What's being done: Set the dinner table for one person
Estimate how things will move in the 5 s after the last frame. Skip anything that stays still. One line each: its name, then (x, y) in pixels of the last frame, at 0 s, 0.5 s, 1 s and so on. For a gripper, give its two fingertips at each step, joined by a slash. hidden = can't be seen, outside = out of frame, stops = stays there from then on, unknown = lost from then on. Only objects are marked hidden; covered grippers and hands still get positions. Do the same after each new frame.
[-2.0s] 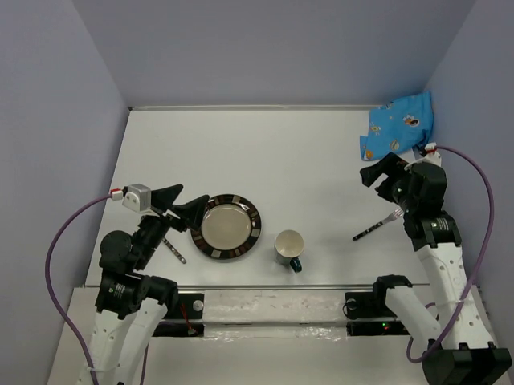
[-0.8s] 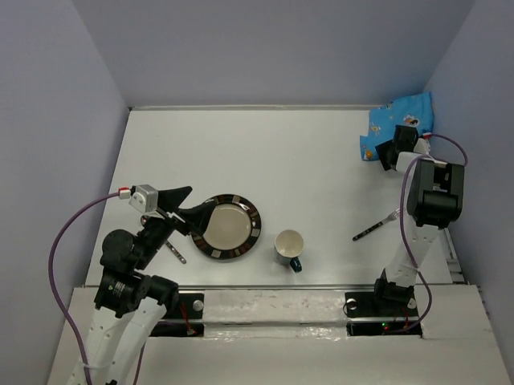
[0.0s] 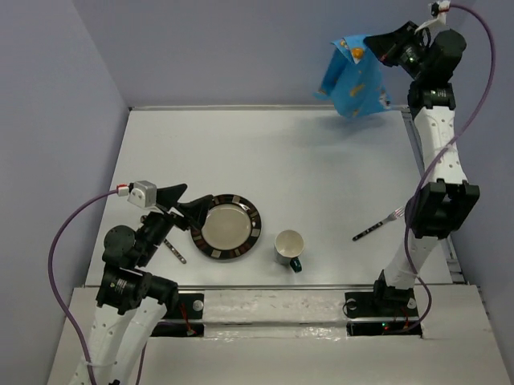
blue patterned cloth placemat: (353, 79) (279, 172) (281, 172) (281, 172) (281, 172) (281, 172) (281, 172) (280, 172) (274, 166) (260, 163) (259, 163)
robot's left gripper: (187, 184)/(211, 193) (185, 181)/(209, 185) (195, 173)/(217, 167) (206, 174)/(225, 168) (207, 181)/(225, 176) (219, 161)/(234, 158) (228, 170)/(242, 169) (234, 169)/(241, 169) (228, 162)/(228, 162) (206, 143)/(209, 142) (183, 158)/(206, 149)
robot's right gripper: (365, 41)/(365, 41) (329, 142)/(329, 142) (341, 130)/(351, 133) (268, 179)/(284, 175) (277, 176)/(293, 172) (301, 192)/(313, 190) (314, 201)/(315, 201) (316, 195)/(316, 195) (327, 170)/(327, 170) (329, 182)/(340, 189) (297, 171)/(299, 171)

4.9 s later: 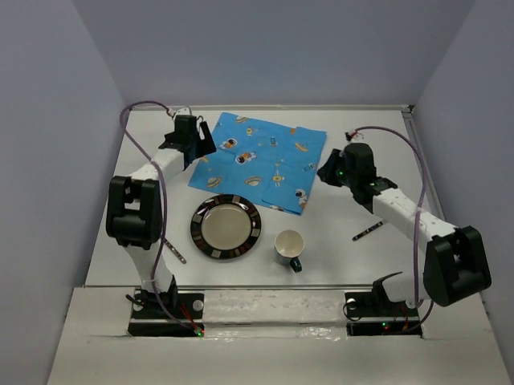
blue patterned cloth placemat: (259, 163) (259, 163) (259, 163) (259, 164) (259, 164) (259, 165) (259, 165) (259, 165) (259, 165) (257, 165) (267, 150)
robot's left gripper: (187, 154)/(210, 147) (181, 187)/(194, 180) (183, 188)/(195, 180) (185, 185)/(197, 178) (187, 187)/(198, 179) (187, 187)/(198, 180) (187, 187)/(198, 180) (187, 187)/(198, 180) (190, 185)/(195, 181) (192, 182)/(192, 182) (181, 133)/(181, 133)
robot's right gripper: (316, 172)/(319, 173) (269, 190)/(281, 186) (265, 196)/(272, 193) (262, 198)/(268, 194) (261, 199)/(269, 196) (261, 201)/(266, 198) (261, 202)/(265, 199) (264, 201)/(264, 201) (267, 197)/(267, 197) (281, 179)/(281, 179) (347, 139)/(347, 139)

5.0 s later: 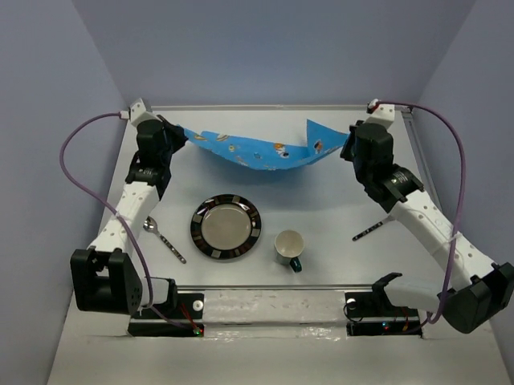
blue patterned cloth placemat: (267, 150) (263, 136) (267, 143) (270, 130) (272, 147) (273, 157) (272, 163) (272, 166) stops
robot's left gripper: (180, 128)/(180, 128) (152, 91)/(152, 91) (175, 79)/(175, 79) (177, 85)/(177, 85) (199, 171)/(199, 171) (200, 188)/(200, 188) (197, 191)/(197, 191) (195, 195)/(195, 195) (190, 202)/(200, 192) (169, 163)/(187, 149) (164, 168)/(191, 168)
robot's right gripper: (349, 137)/(349, 137) (380, 113)/(380, 113) (375, 85)/(375, 85) (387, 75)/(387, 75) (349, 172)/(349, 172) (346, 192)/(346, 192) (348, 197)/(348, 197) (351, 197)/(351, 197) (352, 198)/(353, 199) (331, 186)/(348, 192) (296, 227)/(315, 223)

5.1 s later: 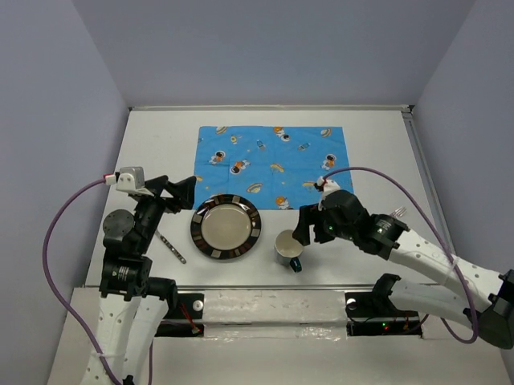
dark green mug: (289, 249) (296, 217) (314, 140) (329, 129) (329, 128) (332, 131) (331, 129) stops
robot's left gripper: (167, 175)/(194, 175) (169, 177)/(196, 180) (177, 180)/(203, 186) (186, 187)/(211, 195) (183, 188)/(209, 194) (182, 188)/(209, 194) (182, 188)/(208, 194) (181, 187)/(208, 193) (180, 187)/(206, 192) (171, 185)/(198, 188) (166, 185)/(194, 185)
robot's right gripper: (293, 236)/(311, 230) (303, 242)/(303, 242) (328, 135)/(328, 135) (343, 127)/(343, 127) (344, 126)/(344, 126) (346, 129)/(346, 129) (345, 128)/(345, 128) (342, 123)/(348, 125) (342, 118)/(348, 120) (272, 196)/(281, 196) (251, 238)/(257, 240)

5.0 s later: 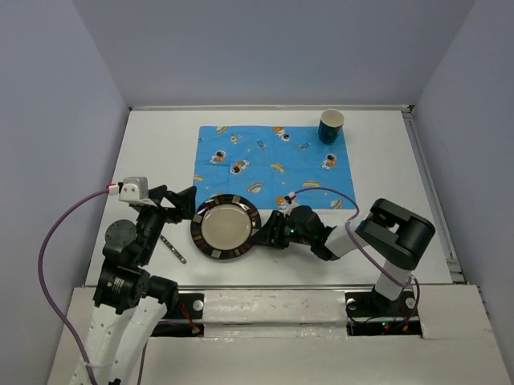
dark-rimmed plate: (226, 226) (225, 225) (249, 193) (271, 163) stops
dark-handled fork: hidden hidden (379, 225) (379, 225) (379, 225) (379, 225) (379, 225) (379, 225) (378, 221) (376, 211) (320, 182)
robot's left gripper: (166, 185)/(194, 185) (166, 185)/(194, 185) (166, 184)/(194, 185) (168, 184)/(196, 186) (168, 184)/(196, 186) (171, 186)/(198, 190) (171, 195)/(196, 206) (168, 198)/(192, 208) (168, 199)/(193, 209) (170, 198)/(195, 208) (169, 196)/(195, 203)
robot's right gripper: (251, 238)/(257, 240) (249, 234)/(249, 234) (274, 198)/(274, 198) (288, 175)/(288, 175) (284, 175)/(286, 179) (291, 174)/(304, 187) (345, 208)/(355, 216) (362, 226)/(375, 236) (365, 225)/(372, 231) (368, 226)/(368, 226) (304, 174)/(304, 174)

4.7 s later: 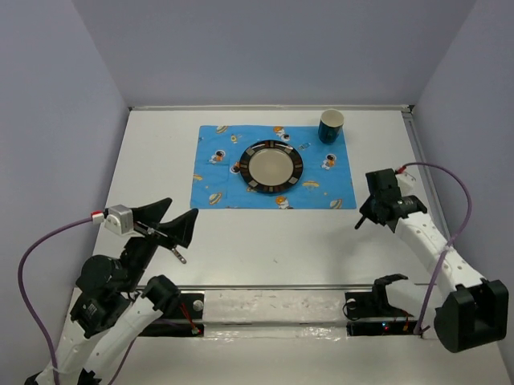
dark-handled fork: (376, 204) (283, 168) (226, 154) (224, 166) stops
dark-handled spoon: (163, 238) (163, 238) (163, 238) (163, 238) (163, 238) (163, 238) (163, 238) (162, 240) (196, 201) (265, 163) (322, 159)
robot's left gripper: (171, 198)/(197, 207) (167, 194)/(193, 199) (168, 192)/(196, 195) (168, 192)/(196, 195) (169, 192)/(197, 195) (147, 182)/(176, 184) (114, 172)/(145, 171) (120, 172)/(151, 170) (139, 175)/(170, 175) (171, 188)/(198, 189) (171, 185)/(198, 188)
robot's right gripper: (367, 211)/(367, 211) (256, 160)/(256, 160) (225, 167)/(225, 167) (223, 175)/(223, 175) (218, 176)/(227, 177) (183, 194)/(199, 189) (165, 257)/(178, 241) (175, 249)/(175, 248) (198, 234)/(198, 234) (302, 167)/(302, 167) (320, 175)/(320, 175)

